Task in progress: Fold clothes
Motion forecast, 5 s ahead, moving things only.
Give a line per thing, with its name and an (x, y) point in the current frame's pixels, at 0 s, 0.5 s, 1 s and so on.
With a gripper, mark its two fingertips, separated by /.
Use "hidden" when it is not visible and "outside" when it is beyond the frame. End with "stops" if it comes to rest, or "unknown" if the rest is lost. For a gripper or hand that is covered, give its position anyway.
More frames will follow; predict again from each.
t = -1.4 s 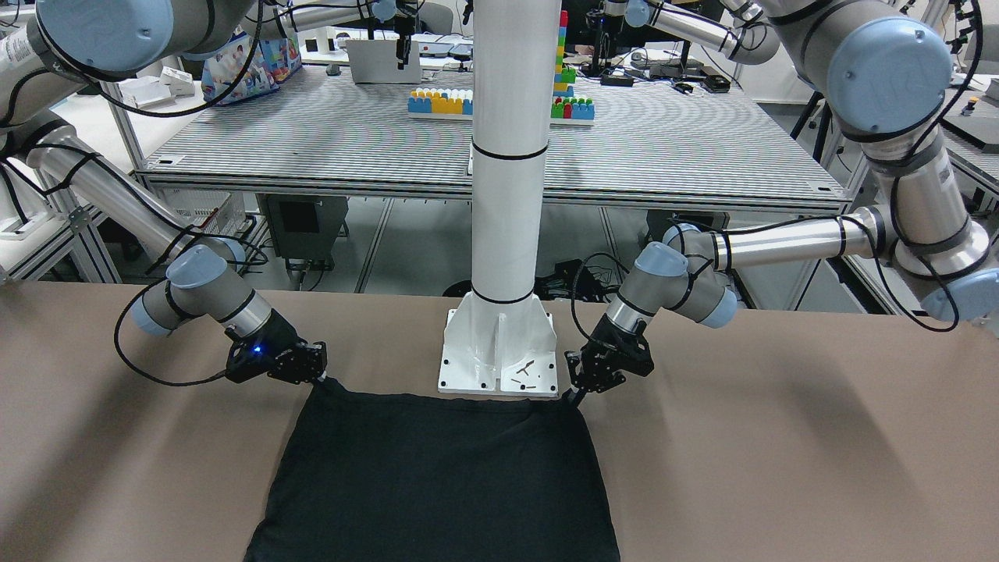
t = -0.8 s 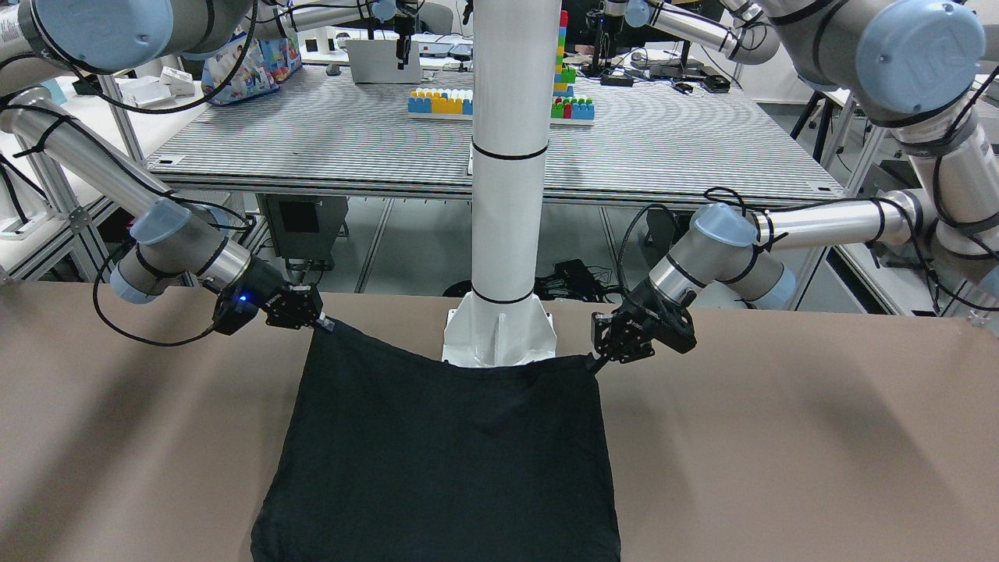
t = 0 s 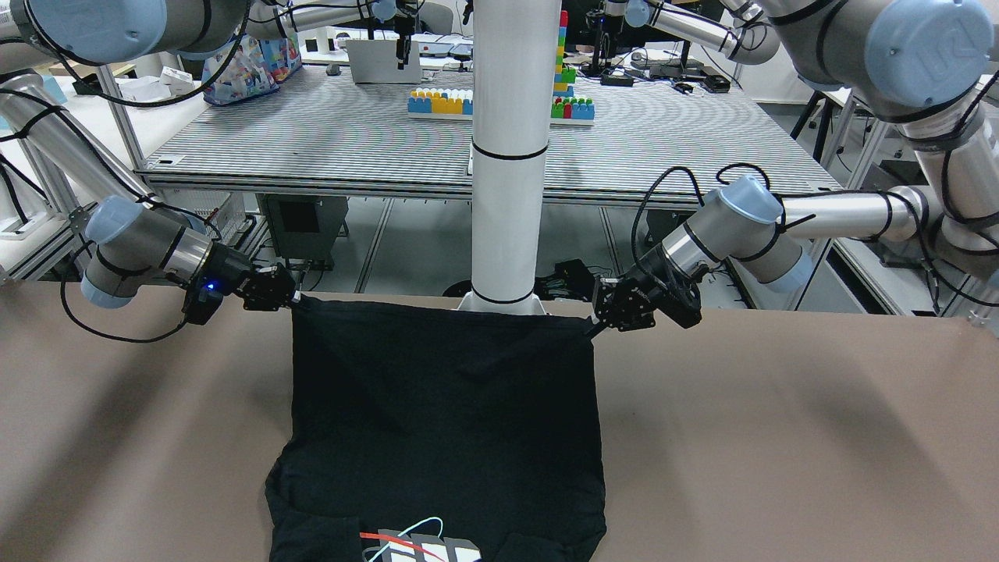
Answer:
black T-shirt: (440, 437) (439, 462) (438, 487) (435, 511) (416, 524) (410, 530) stops
left gripper: (303, 298)/(301, 303) (284, 354)/(281, 359) (265, 410)/(261, 415) (244, 467)/(239, 471) (214, 524)/(209, 528) (194, 558)/(187, 560) outside outside outside outside outside
right gripper: (589, 333)/(593, 336) (590, 383)/(594, 386) (591, 433)/(595, 437) (593, 483)/(598, 487) (604, 532)/(610, 536) (615, 560)/(622, 560) outside outside outside outside outside

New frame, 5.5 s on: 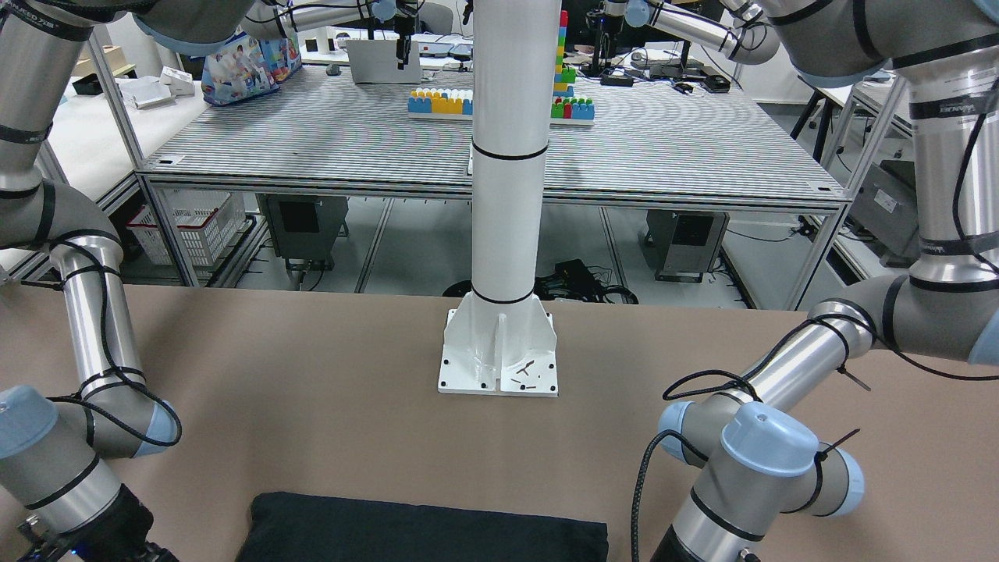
black T-shirt: (414, 534) (414, 534) (414, 534) (414, 534) (414, 534) (418, 522) (424, 504) (430, 487) stops
left gripper: (189, 560)/(178, 560) (262, 535)/(250, 546) (285, 497)/(273, 508) (283, 501)/(268, 513) (278, 504)/(268, 512) (310, 468)/(304, 474) (359, 417)/(354, 422) (407, 366)/(404, 371) (401, 381)/(387, 390) (384, 409)/(357, 422) (377, 423)/(346, 434)

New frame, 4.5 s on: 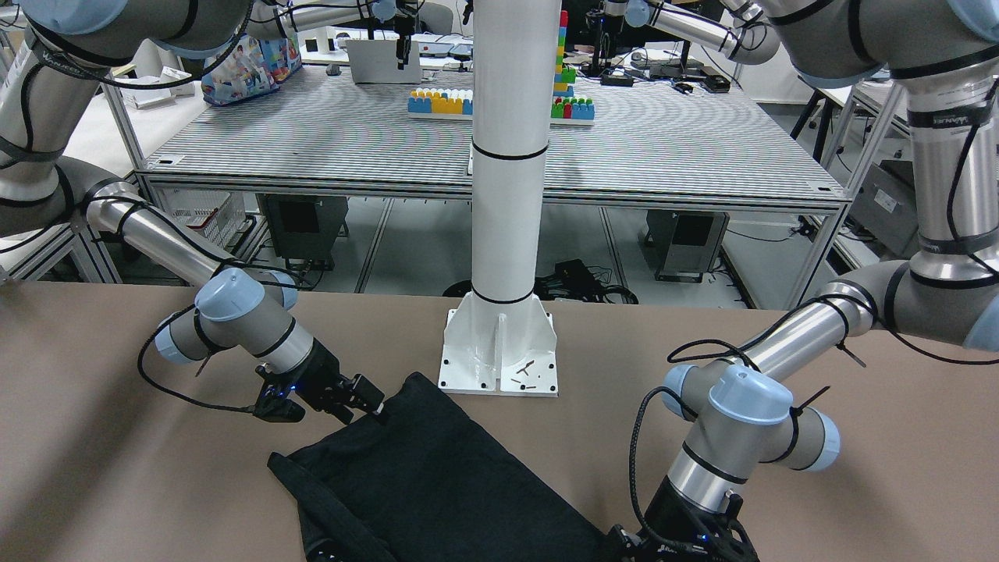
black T-shirt: (431, 489) (431, 489) (431, 489) (431, 489) (431, 489) (433, 489) (442, 492) (455, 498) (470, 505) (484, 513) (486, 515)
left gripper: (382, 411)/(354, 425) (376, 424)/(345, 435) (370, 437)/(336, 445) (365, 448)/(328, 454) (365, 449)/(328, 455) (365, 449)/(328, 456) (363, 448)/(327, 456) (360, 452)/(324, 459) (358, 459)/(319, 464) stops
right gripper: (602, 560)/(635, 560) (606, 559)/(638, 560) (609, 557)/(641, 560) (612, 555)/(642, 560) (614, 558)/(631, 560) (617, 560)/(625, 560) (626, 560)/(634, 560) outside outside outside outside

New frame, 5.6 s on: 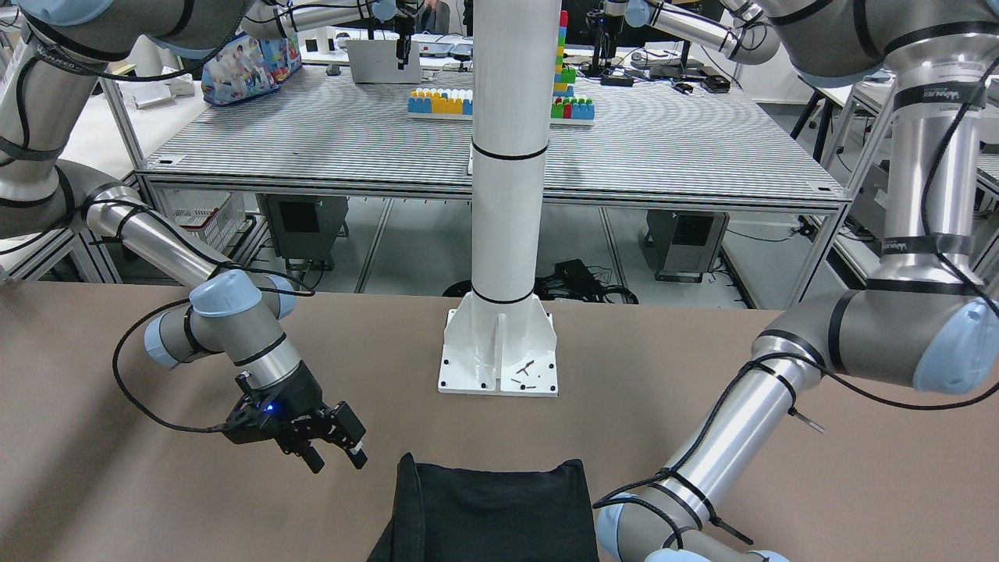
left gripper: (362, 464)/(318, 470) (394, 487)/(335, 496) (389, 519)/(319, 523) (406, 540)/(332, 542) (424, 560)/(344, 560) outside outside outside outside outside outside

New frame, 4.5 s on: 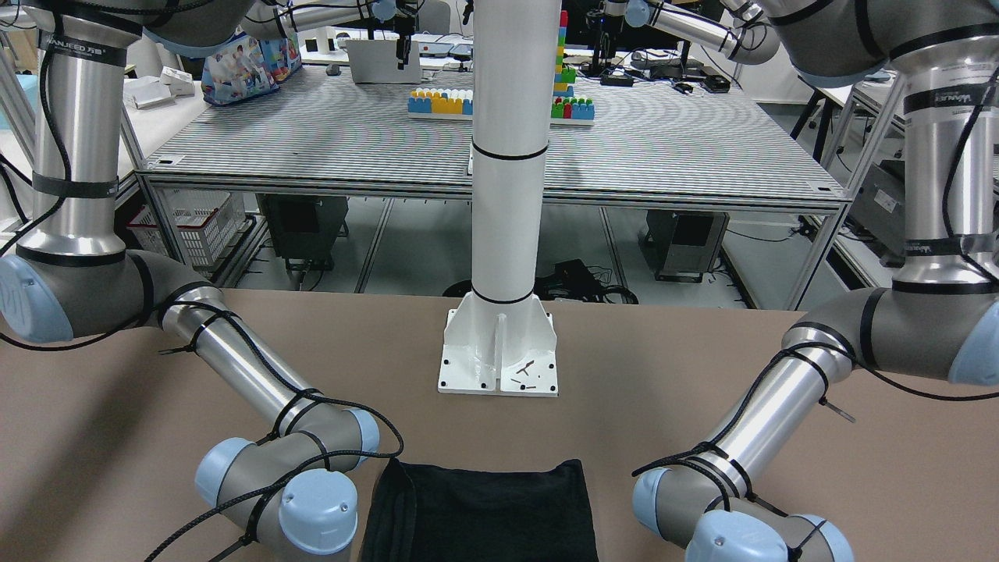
left gripper: outside outside outside outside outside outside outside (468, 560)/(421, 560) (456, 560)/(410, 560) (434, 558)/(390, 560) (426, 543)/(383, 546)

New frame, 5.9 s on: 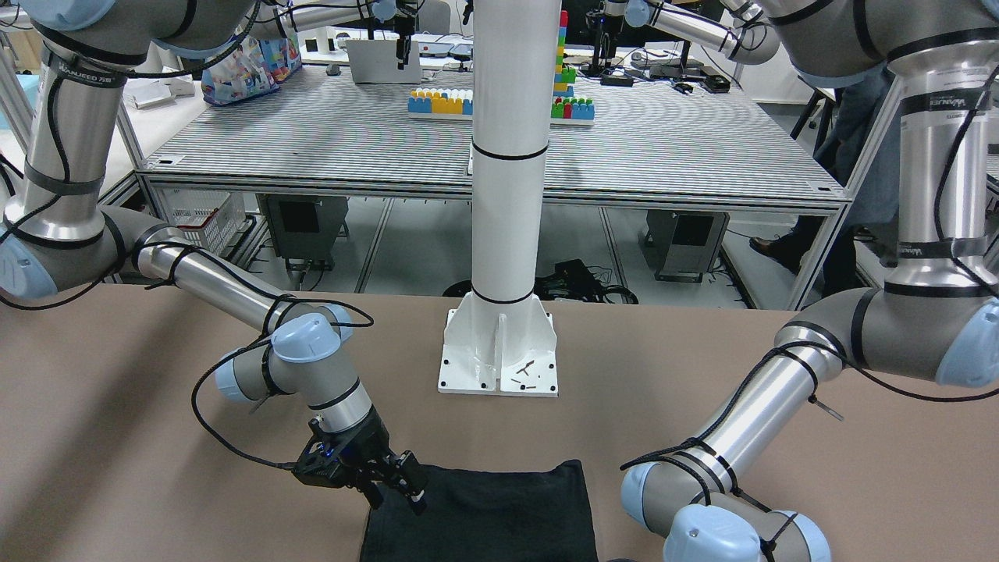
black T-shirt: (479, 515) (479, 515) (479, 515) (479, 515) (484, 517) (495, 518) (507, 519) (519, 520) stops
left gripper: (421, 509)/(379, 506) (429, 501)/(386, 498) (436, 493)/(392, 490) (432, 497)/(391, 493) (454, 501)/(440, 499) (461, 497)/(450, 497) (466, 493)/(458, 494) (472, 489)/(466, 491) (470, 488)/(464, 489) stops

